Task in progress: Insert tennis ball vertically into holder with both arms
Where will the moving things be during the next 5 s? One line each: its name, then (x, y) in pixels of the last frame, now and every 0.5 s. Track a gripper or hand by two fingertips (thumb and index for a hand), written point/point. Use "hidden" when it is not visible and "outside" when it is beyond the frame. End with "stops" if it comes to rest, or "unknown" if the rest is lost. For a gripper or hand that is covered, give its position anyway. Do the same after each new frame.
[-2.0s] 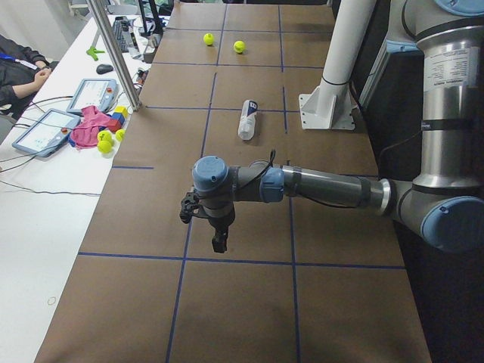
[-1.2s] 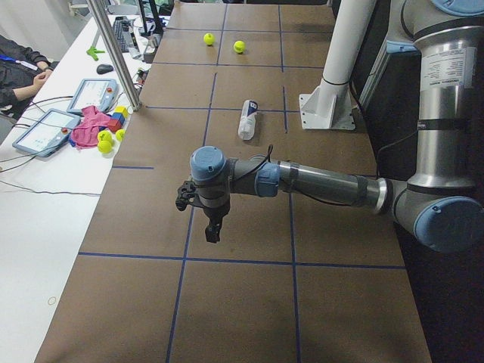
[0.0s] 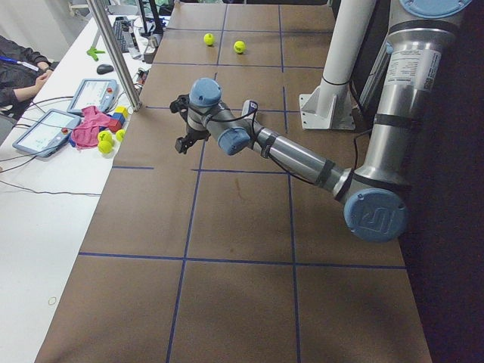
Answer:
robot's left gripper: (184, 153)/(204, 141) (200, 111)/(220, 105) (216, 97)/(234, 93) (229, 92)/(247, 91) (235, 94)/(253, 97) (238, 98)/(255, 102) (241, 102)/(257, 106) (241, 106)/(258, 109) (240, 111)/(256, 115) stops

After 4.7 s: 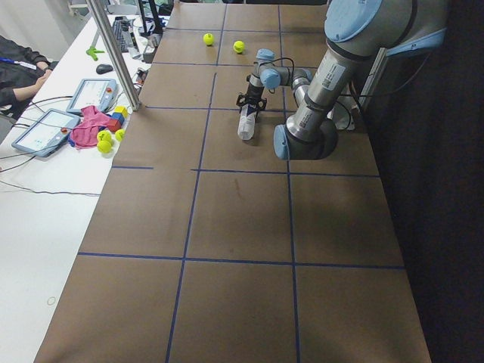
clear tennis ball can: (247, 119) (245, 111) (243, 100) (241, 84) (238, 68) (235, 74) (232, 82) (232, 90) stops
robot's left gripper: (240, 114)/(255, 117) (240, 109)/(253, 112) (236, 89)/(249, 92) (231, 67)/(245, 68) (230, 55)/(244, 53) (229, 56)/(243, 53) (224, 72)/(237, 68) (223, 82)/(236, 76) (222, 88)/(235, 80) stops

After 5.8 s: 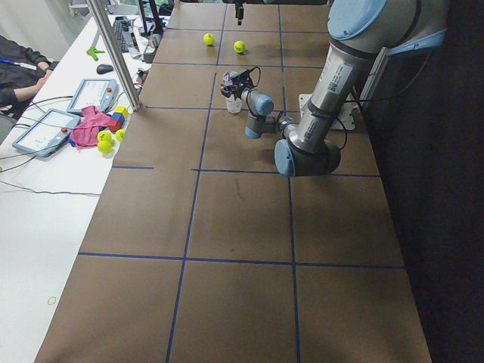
yellow tennis ball: (239, 47) (239, 47) (239, 47) (239, 47) (239, 47) (238, 45) (237, 42) (235, 38) (233, 44) (231, 49) (229, 56)
robot's right gripper: (240, 27)/(238, 21) (238, 41)/(236, 35) (240, 47)/(237, 40) (241, 52)/(238, 45) (240, 55)/(237, 48) (239, 54)/(237, 49) (238, 49)/(235, 45) (235, 46)/(234, 41) (235, 49)/(235, 44) (233, 55)/(234, 50) (226, 65)/(228, 59)

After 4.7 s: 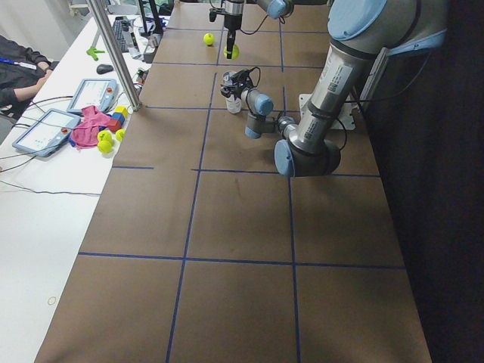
yellow tennis ball: (231, 51) (227, 60) (226, 64) (228, 66) (232, 94) (235, 105) stops
hand on the left: (47, 71)/(51, 73) (47, 71)/(51, 73) (45, 75)/(49, 76) (42, 81)/(46, 81) (42, 81)/(46, 82) outside outside outside outside outside outside
robot's right gripper: (230, 60)/(231, 55) (224, 69)/(226, 63) (224, 73)/(226, 67) (226, 75)/(228, 68) (228, 74)/(231, 65) (232, 67)/(235, 59) (227, 55)/(228, 47) (219, 40)/(219, 32) (216, 24)/(213, 15) (211, 21)/(207, 13) (211, 29)/(207, 21)

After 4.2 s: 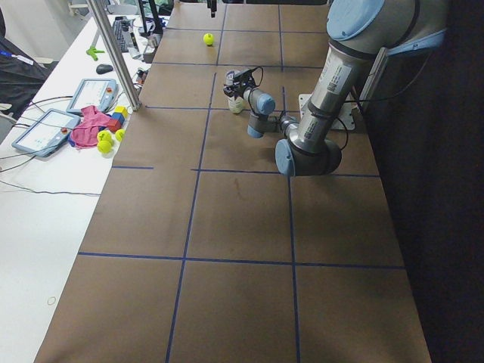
yellow tennis ball: (209, 39) (209, 39) (209, 39) (209, 39) (209, 39) (207, 38) (205, 37) (205, 35) (206, 34) (209, 36) (219, 49)
robot's right gripper: (214, 20)/(211, 12) (211, 24)/(206, 17) (211, 32)/(207, 25) (214, 40)/(209, 33) (215, 43)/(210, 36) (215, 45)/(210, 37) (212, 46)/(209, 40) (207, 41)/(204, 36) (203, 38)/(201, 33) (212, 42)/(212, 38) (222, 58)/(223, 53)

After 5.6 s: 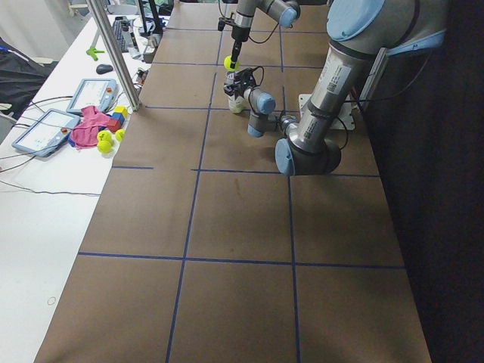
yellow tennis ball: (231, 64) (232, 72) (234, 80) (234, 87) (235, 93) (235, 93) (235, 93) (235, 93) (235, 93) (235, 93) hidden
robot's left gripper: (225, 84)/(239, 77) (225, 84)/(239, 77) (225, 84)/(239, 77) (225, 83)/(239, 75) (226, 73)/(241, 65) (226, 61)/(242, 53) (223, 56)/(239, 49) (216, 54)/(232, 48) (202, 68)/(218, 62) (182, 87)/(199, 84) (171, 110)/(189, 103)
robot's right gripper: (233, 69)/(235, 64) (235, 70)/(236, 65) (236, 69)/(238, 61) (236, 57)/(237, 50) (229, 49)/(231, 43) (225, 43)/(226, 36) (219, 31)/(219, 23) (219, 18)/(216, 10) (226, 1)/outside outside outside

